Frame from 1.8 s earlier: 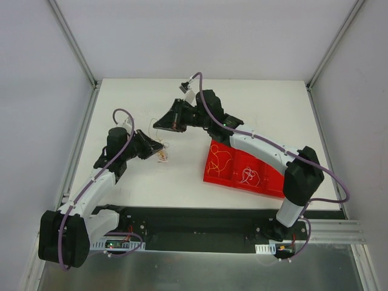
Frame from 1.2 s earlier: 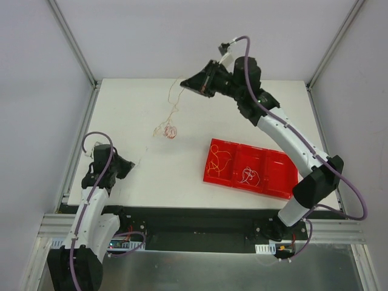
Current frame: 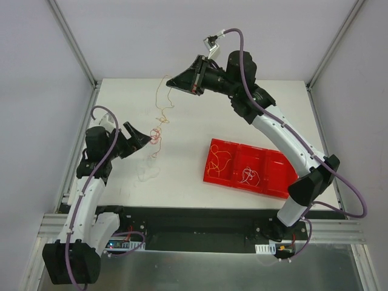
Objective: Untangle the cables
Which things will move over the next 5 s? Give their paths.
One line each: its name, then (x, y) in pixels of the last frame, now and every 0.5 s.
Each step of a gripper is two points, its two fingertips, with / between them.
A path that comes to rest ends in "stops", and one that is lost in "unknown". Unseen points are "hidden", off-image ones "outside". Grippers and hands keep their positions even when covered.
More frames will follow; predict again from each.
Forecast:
yellow cable: (164, 102) (161, 102) (164, 102) (166, 102) (203, 122) (216, 155) (217, 161) (219, 165) (221, 165) stops
red cable: (156, 139) (155, 138) (160, 137) (153, 145) (150, 147) (159, 154) (159, 154) (159, 155) (161, 153) (164, 144) (169, 144)
robot's left gripper: (137, 145)/(150, 137) (150, 138)/(165, 138) (159, 135)/(163, 134) (152, 146)/(152, 146) (141, 158)/(141, 158) (143, 150)/(154, 146) (147, 148)/(157, 145) (154, 146)/(164, 145) (158, 151)/(159, 151) (161, 137)/(161, 138) (166, 138)/(166, 138)
robot's right gripper: (168, 83)/(168, 83) (165, 82)/(165, 82) (163, 83)/(163, 83) (174, 77)/(174, 77) (216, 94)/(216, 94) (218, 142)/(218, 142) (220, 158)/(220, 158) (218, 160)/(222, 160) (208, 160)/(223, 154) (186, 156)/(201, 152) (178, 144)/(184, 144)

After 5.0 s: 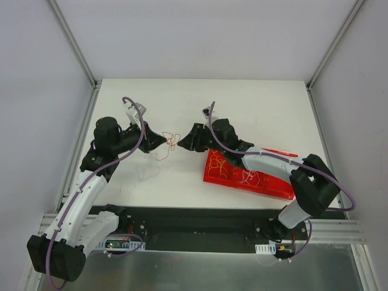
red cable: (169, 144) (169, 144) (170, 141) (174, 127) (168, 125) (153, 129) (170, 129) (174, 127) (175, 128) (176, 99) (246, 113)
white cable: (147, 170) (147, 170) (148, 168) (199, 157) (201, 149) (182, 143) (181, 155) (182, 154) (180, 155) (171, 159) (169, 160)
robot's left gripper: (166, 138)/(167, 138) (166, 138)/(166, 138) (165, 137)/(165, 137) (118, 129)/(118, 129) (95, 138)/(96, 137) (107, 134)/(108, 134) (113, 135)/(133, 132) (153, 145)/(167, 143) (175, 157)/(181, 156) (162, 163)/(162, 162) (147, 141)/(165, 135)
robot's right gripper: (178, 143)/(183, 143) (163, 157)/(171, 155) (171, 146)/(171, 146) (213, 129)/(213, 129) (217, 115)/(217, 115) (172, 112)/(172, 112) (172, 118)/(172, 118) (173, 116)/(173, 116) (171, 116)/(171, 116) (185, 76)/(185, 76) (263, 99)/(263, 99)

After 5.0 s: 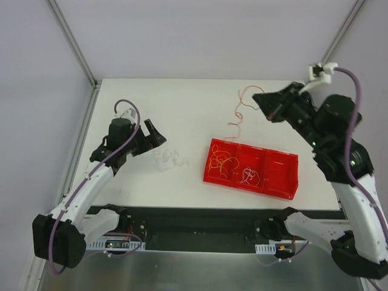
red cable: (243, 110) (287, 155) (300, 156) (305, 153) (315, 145) (305, 151) (326, 138) (317, 151) (305, 139) (300, 141) (288, 151)
robot's left gripper: (148, 146)/(165, 139) (144, 108)/(164, 106) (149, 122)/(168, 121) (150, 124)/(168, 122) stops
robot's right gripper: (255, 95)/(255, 95) (305, 140)/(305, 140) (309, 138)/(309, 138) (320, 131)/(320, 131) (343, 121)/(343, 121) (320, 134)/(320, 134) (333, 122)/(333, 122) (342, 119)/(342, 119) (323, 131)/(323, 131) (320, 135)/(320, 135) (303, 145)/(303, 145)

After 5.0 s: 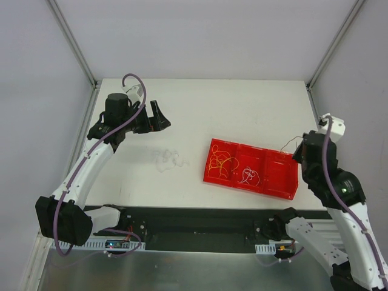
red cable: (288, 151) (271, 164) (275, 172) (276, 172) (276, 172) (276, 172) hidden (276, 172) stops
white cable: (169, 160) (169, 160) (169, 160) (169, 160) (169, 160) (169, 160) (169, 155) (169, 149) (182, 147) (171, 144) (188, 155)
robot's left gripper: (152, 125)/(170, 123) (152, 125)/(170, 123) (152, 125)/(170, 123) (152, 127)/(170, 124) (150, 138)/(163, 133) (142, 144)/(153, 137) (143, 142)/(154, 135) (148, 142)/(158, 135) (160, 128)/(168, 129) (178, 134)/(186, 139) (170, 148)/(176, 144)
robot's right gripper: (303, 145)/(303, 145) (279, 165)/(279, 165) (287, 174)/(288, 175) (284, 163)/(295, 171) (224, 159)/(239, 156) (178, 156)/(189, 147) (184, 168)/(188, 164) (186, 151)/(186, 151) (178, 123)/(178, 123) (170, 114)/(170, 114) (192, 125)/(192, 125)

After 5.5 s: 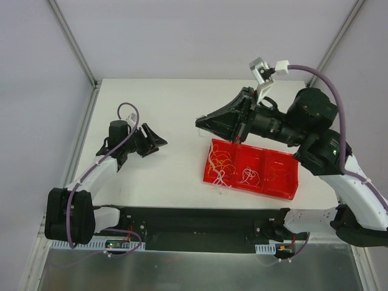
white cable: (215, 165) (202, 152) (182, 154) (167, 172) (166, 181) (166, 180) (166, 180) (166, 180) (171, 180) (215, 158) (243, 169)
robot's left gripper: (159, 147)/(166, 141) (145, 120)/(159, 116) (138, 118)/(155, 114) (117, 101)/(139, 97) (122, 112)/(143, 109) (123, 113)/(143, 109) (126, 114)/(144, 109) (122, 113)/(139, 107) (122, 115)/(139, 108) (124, 115)/(141, 109) (129, 117)/(144, 110)
robot's right gripper: (196, 121)/(196, 121) (191, 93)/(191, 93) (172, 89)/(172, 89) (165, 145)/(165, 145) (169, 178)/(169, 178) (166, 185)/(173, 179) (164, 182)/(178, 173) (152, 174)/(167, 169) (174, 174)/(174, 174) (214, 142)/(214, 142) (259, 163)/(259, 163)

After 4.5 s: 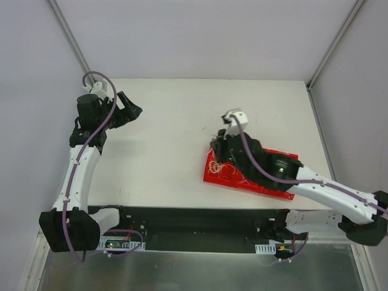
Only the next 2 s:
white cable: (215, 158) (243, 169) (254, 173) (252, 170) (251, 167)
robot's left gripper: (124, 115)/(141, 109) (129, 116)/(144, 110) (130, 116)/(145, 109) (131, 116)/(146, 109) (149, 117)/(166, 125)
robot's right gripper: (212, 142)/(212, 142) (259, 162)/(259, 162) (253, 164)/(253, 164) (248, 151)/(263, 153) (255, 154)/(274, 153)

